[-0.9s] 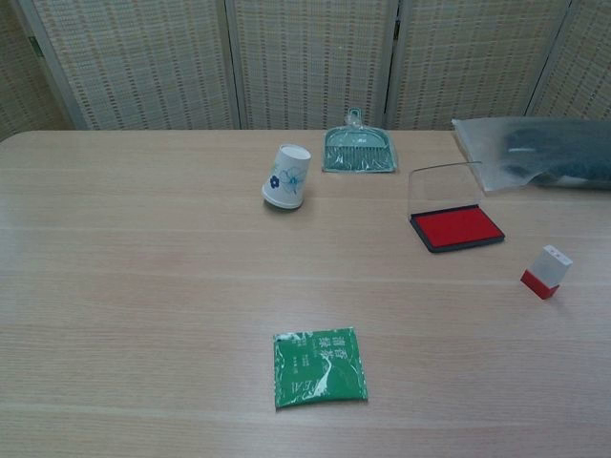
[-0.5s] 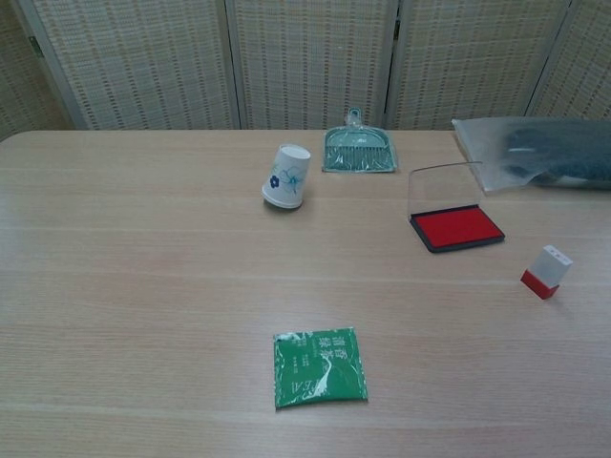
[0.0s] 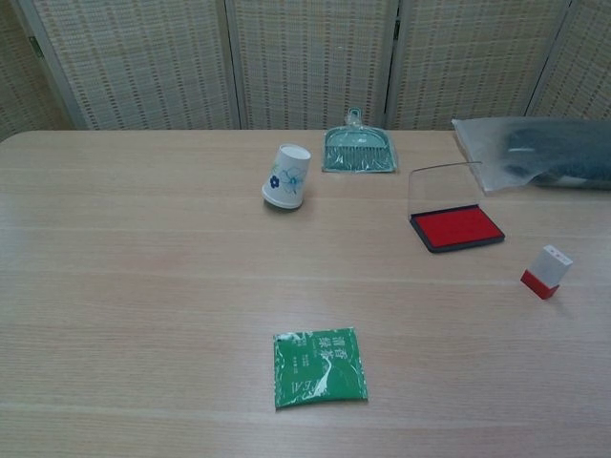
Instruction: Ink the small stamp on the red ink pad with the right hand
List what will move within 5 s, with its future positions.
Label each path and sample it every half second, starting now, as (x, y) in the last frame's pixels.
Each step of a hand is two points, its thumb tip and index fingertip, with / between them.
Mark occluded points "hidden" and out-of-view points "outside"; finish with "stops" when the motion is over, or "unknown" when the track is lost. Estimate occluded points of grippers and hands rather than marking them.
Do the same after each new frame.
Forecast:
small white and red stamp: (546, 272) (546, 272) (546, 272) (546, 272) (546, 272) (549, 268) (542, 228) (511, 212) (492, 206) (474, 206) (472, 211)
right robot hand: outside (609, 254)/(537, 199) (609, 277)/(551, 228) (584, 279)/(535, 238) (578, 280)/(537, 244) (565, 270)/(545, 244) (557, 234)/(543, 205) (524, 216)/(511, 191) (503, 208)/(492, 186) (481, 206)/(474, 186) (478, 213)/(469, 191)

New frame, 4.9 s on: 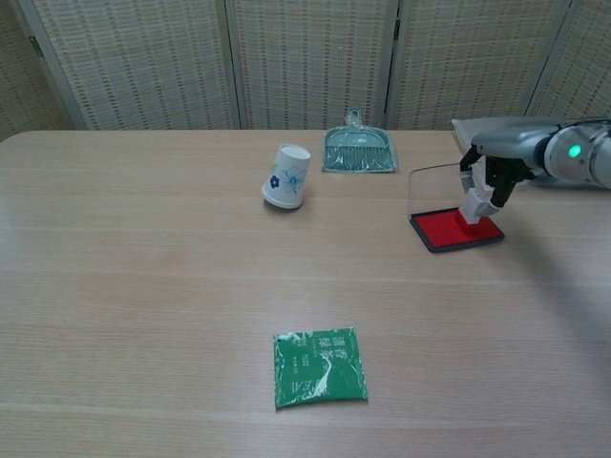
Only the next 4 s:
small white and red stamp: (472, 211) (472, 212) (470, 198) (468, 254) (469, 262) stops
right robot hand: (477, 212)/(470, 191) (478, 216)/(468, 194) (478, 202)/(468, 178) (477, 258)/(462, 234) (479, 267)/(462, 242) (485, 275)/(457, 242) (507, 274)/(438, 205) (608, 214)/(541, 112) outside

